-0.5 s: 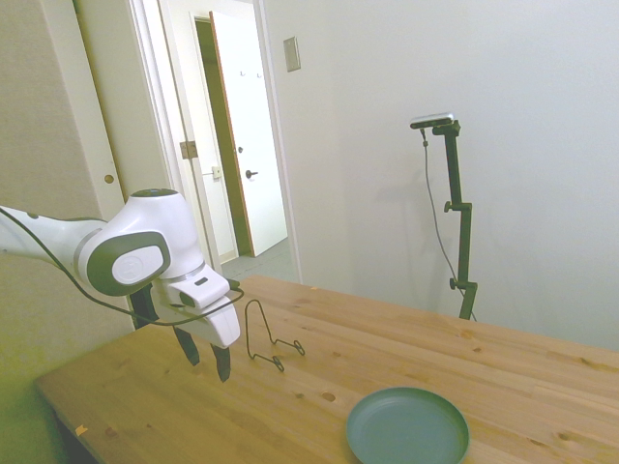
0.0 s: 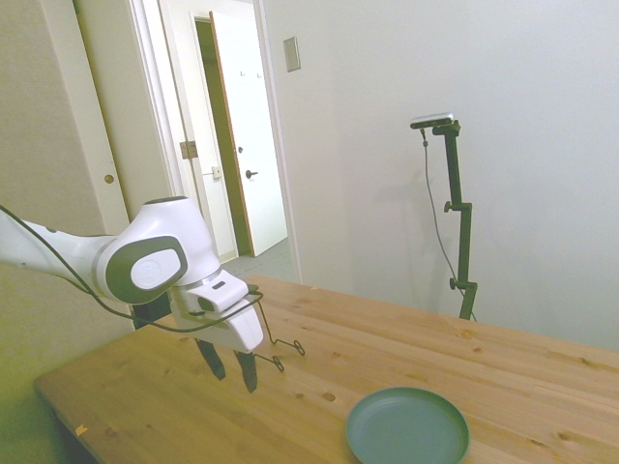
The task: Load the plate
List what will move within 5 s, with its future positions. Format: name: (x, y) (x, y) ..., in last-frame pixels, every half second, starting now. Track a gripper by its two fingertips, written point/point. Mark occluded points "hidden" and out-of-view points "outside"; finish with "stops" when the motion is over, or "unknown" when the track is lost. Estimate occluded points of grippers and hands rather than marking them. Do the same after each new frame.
green plate: (407, 430) (407, 430) (407, 430) (407, 430) (407, 430) (416, 433) (424, 438) (391, 419) (320, 327) (271, 284) (259, 287)
gripper: (246, 384)/(218, 372) (311, 394)/(282, 390) (363, 407)/(332, 405) (380, 408)/(347, 407) (381, 415)/(348, 414) (377, 423)/(357, 422) (375, 430)/(368, 430) (348, 403)/(348, 403) (282, 295)/(282, 295) (238, 244)/(238, 244) (230, 254)/(230, 254)

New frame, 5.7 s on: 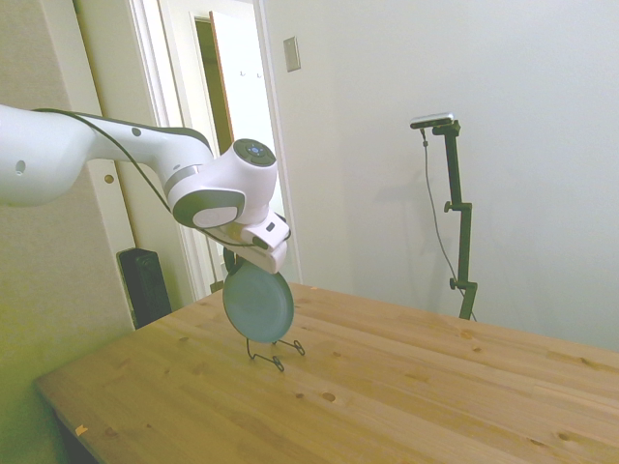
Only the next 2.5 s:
green plate: (258, 302) (259, 307) (259, 315) (262, 320) stops
gripper: (233, 271)/(233, 271) (235, 277)/(235, 277) (236, 284)/(236, 284) (237, 288)/(237, 288) (238, 289)/(238, 289) (242, 287)/(237, 284)

